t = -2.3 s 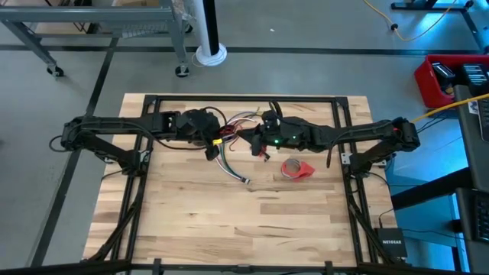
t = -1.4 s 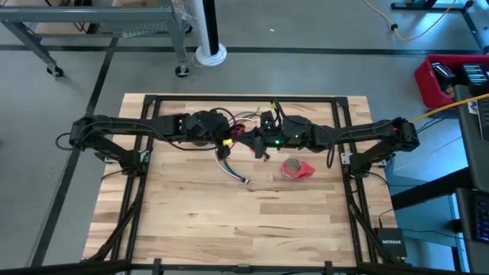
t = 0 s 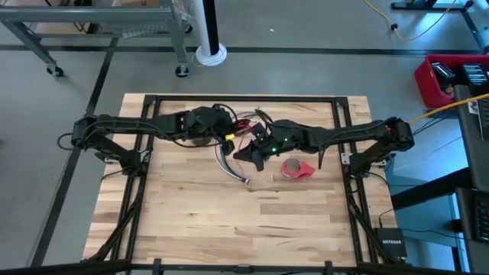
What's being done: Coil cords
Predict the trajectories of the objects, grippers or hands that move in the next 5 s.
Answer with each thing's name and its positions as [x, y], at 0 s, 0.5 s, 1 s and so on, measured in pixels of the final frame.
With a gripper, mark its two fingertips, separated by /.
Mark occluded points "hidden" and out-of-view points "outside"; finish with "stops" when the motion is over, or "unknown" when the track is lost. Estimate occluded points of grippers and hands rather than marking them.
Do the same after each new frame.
black spool of red wire: [242, 127] [241, 126] [241, 125] [236, 125] [233, 125] [235, 122] [235, 121] [234, 121] [233, 121] stops
robot's left gripper: [242, 127]/[242, 127] [242, 127]/[242, 127] [240, 125]/[240, 125] [235, 125]/[235, 125] [231, 125]/[231, 125] [235, 121]/[235, 121] [235, 121]/[235, 121] [236, 120]/[236, 120] [236, 120]/[236, 120] [233, 121]/[233, 121] [228, 126]/[228, 126]
robot's right gripper: [233, 157]/[234, 156] [231, 156]/[233, 153] [235, 155]/[238, 152] [243, 145]/[246, 142] [250, 146]/[254, 144] [244, 144]/[248, 141] [233, 152]/[236, 149] [230, 153]/[233, 150] [231, 153]/[232, 152] [234, 147]/[234, 147] [243, 130]/[243, 130]

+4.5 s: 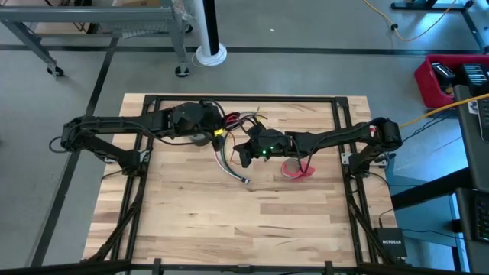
black spool of red wire: [232, 121] [231, 123] [230, 125] [228, 127] [234, 126] [240, 125] [242, 126] [243, 126] [243, 125] [243, 121] [244, 119]
robot's left gripper: [233, 121]/[233, 121] [228, 126]/[228, 126] [227, 128]/[227, 128] [228, 129]/[228, 129] [236, 130]/[236, 130] [243, 127]/[243, 127] [244, 127]/[244, 127] [244, 128]/[244, 128] [245, 126]/[245, 126] [244, 122]/[244, 122] [244, 120]/[244, 120]
robot's right gripper: [234, 147]/[234, 147] [243, 130]/[243, 130] [239, 130]/[239, 130] [239, 127]/[239, 126] [238, 125]/[238, 125] [238, 126]/[238, 126] [237, 134]/[237, 134] [235, 138]/[237, 135] [237, 141]/[239, 139] [239, 149]/[241, 146] [234, 157]/[237, 154]

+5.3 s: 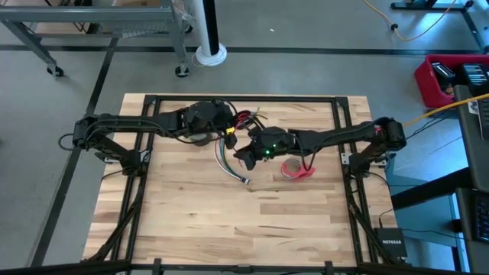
black spool of red wire: [244, 120] [243, 119] [242, 118] [242, 119] [243, 120] [243, 124] [243, 129] [244, 131] [244, 133] stops
robot's left gripper: [244, 120]/[244, 120] [244, 120]/[244, 120] [244, 119]/[244, 119] [244, 118]/[244, 118] [246, 120]/[246, 120] [246, 126]/[246, 126] [246, 131]/[246, 131] [246, 132]/[246, 132] [247, 136]/[247, 136] [244, 133]/[244, 133] [242, 132]/[242, 132]
robot's right gripper: [234, 155]/[237, 152] [237, 157]/[240, 154] [239, 155]/[239, 155] [239, 151]/[239, 150] [240, 143]/[240, 143] [241, 141]/[242, 141] [242, 147]/[242, 147] [238, 152]/[238, 152] [236, 145]/[236, 145] [235, 147]/[235, 147] [238, 143]/[238, 143]

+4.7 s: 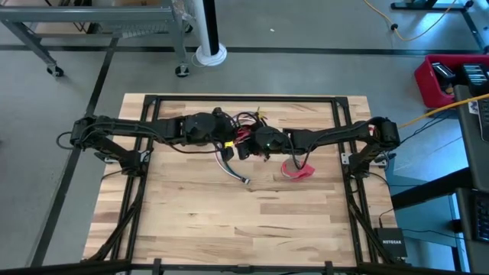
black spool of red wire: [241, 134] [241, 134] [241, 135] [238, 133] [236, 132] [234, 130] [233, 139] [231, 149] [231, 154] stops
robot's left gripper: [243, 132]/[243, 132] [242, 132]/[242, 132] [242, 132]/[242, 132] [239, 125]/[239, 125] [231, 119]/[231, 120] [234, 130]/[234, 130] [231, 146]/[231, 146] [232, 154]/[232, 154] stops
robot's right gripper: [236, 146]/[236, 146] [237, 143]/[237, 143] [235, 149]/[237, 148] [234, 153]/[238, 152] [249, 145]/[254, 143] [256, 135]/[260, 133] [250, 141]/[252, 138] [240, 150]/[241, 146] [242, 158]/[242, 154] [237, 151]/[237, 147] [234, 148]/[234, 144]

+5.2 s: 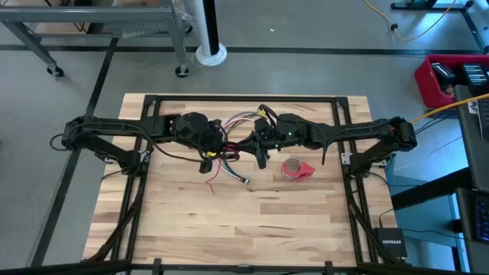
black spool of red wire: [231, 152] [232, 148] [243, 137] [258, 136] [273, 136] [278, 140] [275, 144] [271, 144] [268, 144] [269, 144] [270, 139]
robot's left gripper: [233, 154]/[233, 154] [234, 144]/[234, 148] [229, 134]/[230, 141] [215, 136]/[216, 142] [219, 150]/[220, 154] [224, 149]/[226, 153] [234, 144]/[235, 148] [251, 141]/[253, 145] stops
robot's right gripper: [234, 146]/[234, 145] [235, 145]/[235, 144] [249, 132]/[249, 132] [260, 124]/[260, 124] [274, 132]/[274, 132] [291, 136]/[291, 136] [281, 139]/[281, 139] [273, 141]/[273, 141] [274, 141]/[274, 141] [274, 140]/[274, 140] [275, 136]/[275, 136]

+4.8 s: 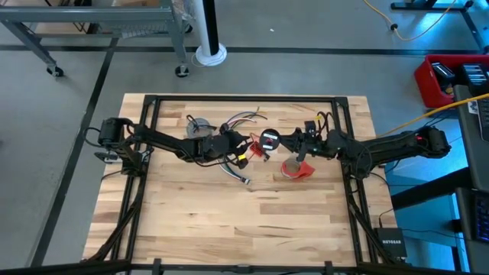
black spool of red wire: [270, 140] [270, 137] [270, 137] [270, 137] [270, 136] [266, 131] [261, 126] [260, 124] [260, 125] [260, 128] [260, 132]
robot's left gripper: [250, 138]/[253, 142] [252, 139]/[254, 143] [252, 138]/[255, 142] [255, 139]/[258, 143] [256, 140]/[257, 143] [256, 142]/[256, 142] [256, 145]/[256, 145] [259, 152]/[259, 152] [268, 156]/[268, 156] stops
robot's right gripper: [275, 137]/[275, 137] [276, 135]/[275, 135] [276, 134]/[276, 134] [276, 135]/[276, 135] [276, 135]/[276, 135] [273, 128]/[273, 128] [265, 126]/[265, 126] [269, 119]/[269, 119] [266, 124]/[266, 124] [268, 127]/[268, 126] [268, 131]/[268, 130]

